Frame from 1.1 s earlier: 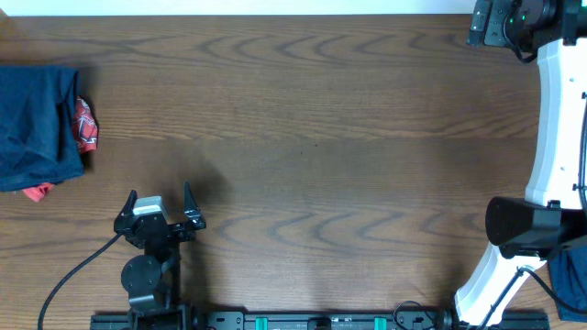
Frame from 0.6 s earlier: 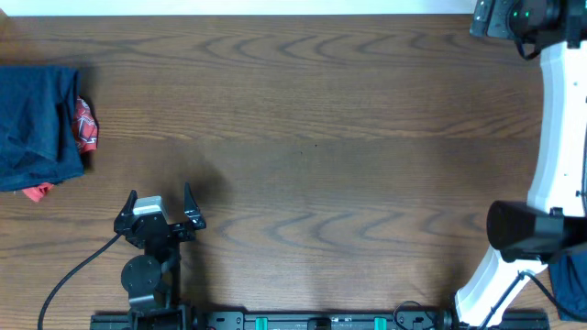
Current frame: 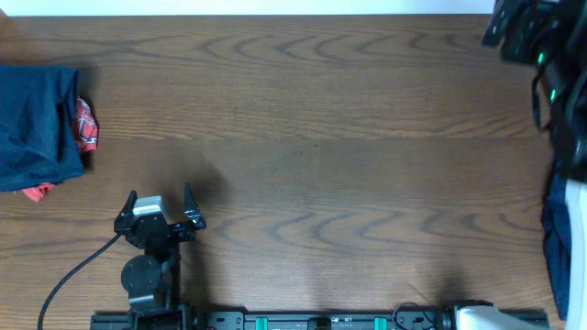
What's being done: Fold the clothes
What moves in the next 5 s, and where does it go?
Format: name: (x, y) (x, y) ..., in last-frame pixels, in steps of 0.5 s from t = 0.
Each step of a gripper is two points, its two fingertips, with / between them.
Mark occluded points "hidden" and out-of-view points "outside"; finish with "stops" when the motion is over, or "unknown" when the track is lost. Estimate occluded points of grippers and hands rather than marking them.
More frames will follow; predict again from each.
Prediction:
robot's right gripper: outside/(571, 8) (487, 87)/(556, 97) (473, 154)/(529, 165) (456, 172)/(507, 178) (435, 179)/(488, 177) (419, 185)/(469, 179) stops

